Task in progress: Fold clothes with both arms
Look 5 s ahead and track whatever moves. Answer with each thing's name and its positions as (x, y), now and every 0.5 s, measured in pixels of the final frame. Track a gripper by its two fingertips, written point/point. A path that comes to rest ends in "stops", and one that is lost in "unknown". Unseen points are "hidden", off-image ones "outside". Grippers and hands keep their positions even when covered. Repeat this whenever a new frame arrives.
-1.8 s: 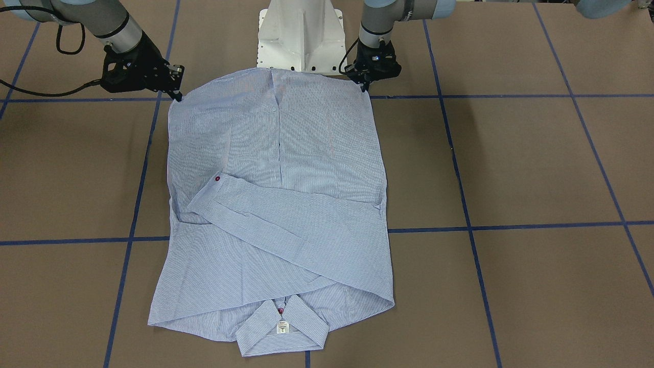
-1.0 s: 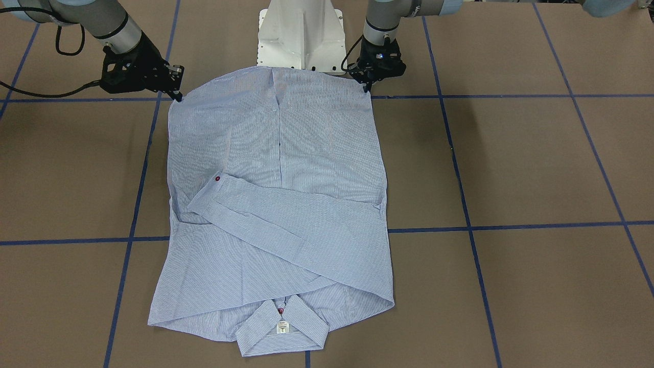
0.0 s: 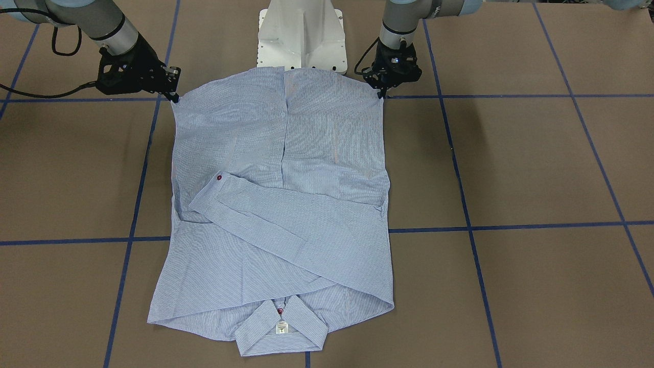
light blue striped shirt: (278, 203) (278, 202) (278, 205) (279, 202) (279, 197) (280, 191) (281, 179) (282, 167) (283, 157) (285, 164) (286, 183)
robot's left gripper: (381, 98)/(380, 98) (377, 89)/(377, 89) (382, 86)/(381, 86) (381, 85)/(381, 85) (379, 76)/(378, 76) (383, 57)/(383, 57) (386, 38)/(385, 38) (383, 21)/(382, 21) (380, 23)/(379, 23) (392, 44)/(391, 44) (387, 84)/(386, 84)
robot's right gripper: (177, 102)/(176, 102) (174, 100)/(173, 100) (164, 96)/(163, 96) (163, 95)/(162, 95) (164, 89)/(163, 89) (166, 66)/(165, 66) (165, 36)/(164, 37) (167, 23)/(166, 24) (161, 40)/(160, 40) (155, 70)/(154, 70) (151, 100)/(150, 100)

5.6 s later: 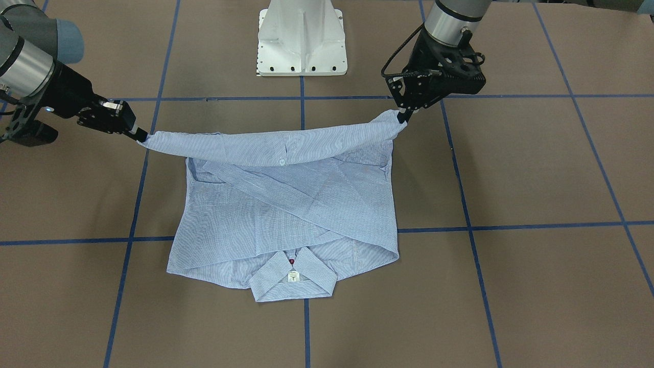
robot's left gripper: (402, 122)/(401, 122) (400, 160)/(400, 160) (403, 189)/(402, 189) (412, 208)/(411, 208) (414, 218)/(414, 218) (415, 224)/(414, 224) (415, 225)/(415, 225) (414, 225)/(413, 225) (420, 225)/(409, 225) (432, 220)/(398, 219) (430, 214)/(396, 213)
robot's right gripper: (146, 140)/(145, 140) (151, 184)/(150, 184) (154, 211)/(153, 211) (152, 225)/(152, 225) (152, 234)/(151, 234) (149, 238)/(148, 238) (151, 240)/(150, 240) (155, 240)/(154, 239) (163, 243)/(142, 239) (175, 222)/(144, 219) (188, 183)/(157, 183)

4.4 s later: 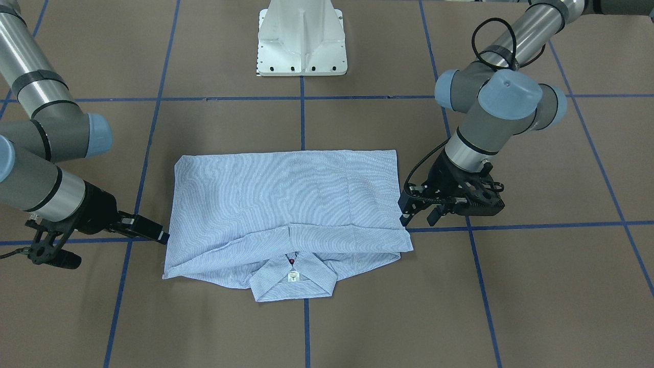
light blue striped shirt: (286, 217) (286, 217) (286, 217) (286, 217) (286, 217) (286, 217) (286, 217) (286, 217) (286, 217) (277, 201) (265, 179)
robot's left gripper: (432, 221)/(400, 221) (431, 216)/(396, 214) (429, 211)/(395, 210) (427, 208)/(394, 207) (428, 209)/(395, 208) (428, 209)/(396, 208) (428, 209)/(396, 208) (428, 209)/(396, 209) (427, 210)/(397, 209) (429, 211)/(400, 210) (431, 212)/(402, 211)
robot's right gripper: (171, 232)/(140, 227) (186, 192)/(155, 191) (191, 170)/(162, 170) (191, 168)/(171, 168) (193, 167)/(178, 167) (192, 167)/(180, 167) (191, 168)/(179, 168) (189, 170)/(179, 170) (183, 169)/(183, 169) (190, 134)/(189, 134) (188, 80)/(188, 80)

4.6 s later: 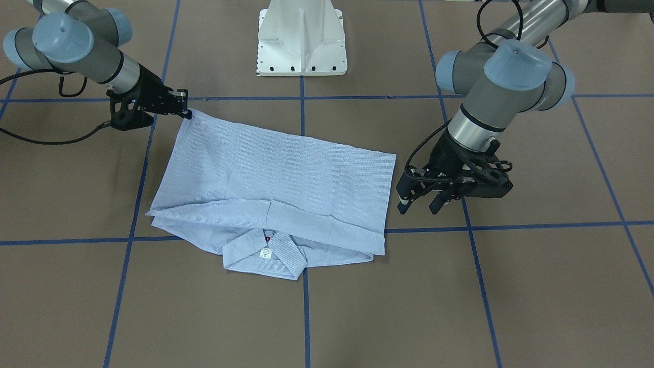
light blue striped shirt: (274, 195) (261, 172) (249, 150) (236, 127) (236, 127) (236, 127) (236, 127) (236, 127) (237, 127) stops
robot's left gripper: (430, 212)/(401, 211) (432, 212)/(402, 211) (432, 209)/(403, 208) (428, 194)/(396, 191) (391, 147)/(358, 144) (359, 120)/(331, 125) (355, 115)/(330, 122) (358, 120)/(335, 127) (356, 122)/(338, 128) (347, 125)/(344, 126) (347, 134)/(347, 134)
robot's right gripper: (190, 118)/(190, 118) (188, 68)/(188, 68) (185, 36)/(184, 36) (191, 35)/(175, 34) (174, 56)/(147, 60) (158, 69)/(132, 79) (158, 75)/(132, 85) (157, 76)/(130, 87) stops

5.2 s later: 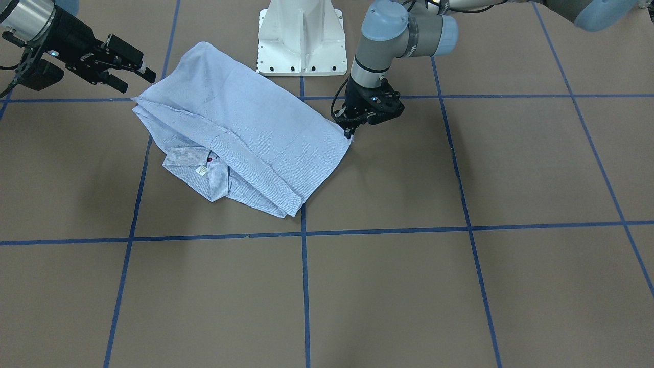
light blue striped shirt: (241, 131) (258, 160) (274, 188) (278, 197) (281, 207) (284, 216) stops
robot's left gripper: (350, 149)/(350, 149) (347, 203)/(347, 203) (353, 252)/(353, 252) (338, 284)/(338, 284) (340, 297)/(340, 297) (345, 295)/(325, 296) (373, 267)/(335, 268) (416, 225)/(381, 225) (429, 198)/(393, 196) (427, 197)/(391, 195) (421, 195)/(386, 193)
robot's right gripper: (155, 81)/(128, 91) (153, 83)/(127, 92) (154, 82)/(127, 92) (155, 82)/(129, 93) (156, 83)/(130, 94) (156, 94)/(128, 106) (183, 123)/(149, 133) (230, 151)/(189, 158) (262, 184)/(222, 193) (281, 195)/(245, 202) (277, 194)/(241, 200)

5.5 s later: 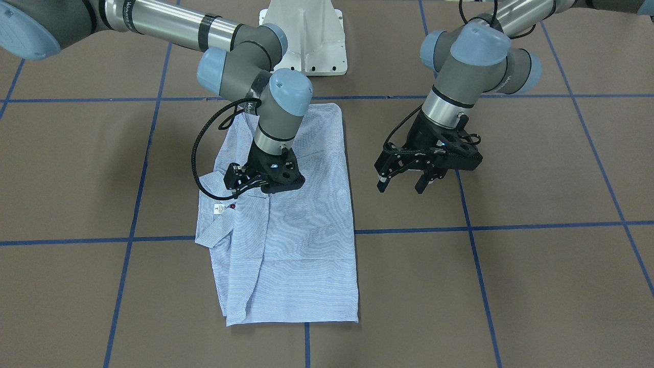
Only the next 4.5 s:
robot's left gripper: (416, 192)/(381, 190) (414, 191)/(379, 189) (412, 190)/(377, 188) (407, 188)/(372, 186) (398, 184)/(364, 182) (395, 181)/(361, 179) (382, 164)/(349, 161) (355, 131)/(324, 131) (344, 119)/(317, 121) (343, 120)/(321, 122)
robot's right gripper: (270, 192)/(236, 197) (270, 191)/(237, 196) (265, 193)/(232, 198) (247, 196)/(213, 201) (199, 193)/(161, 199) (178, 194)/(138, 201) (202, 175)/(161, 184) (215, 136)/(174, 145) (225, 121)/(184, 129) (226, 118)/(186, 127)

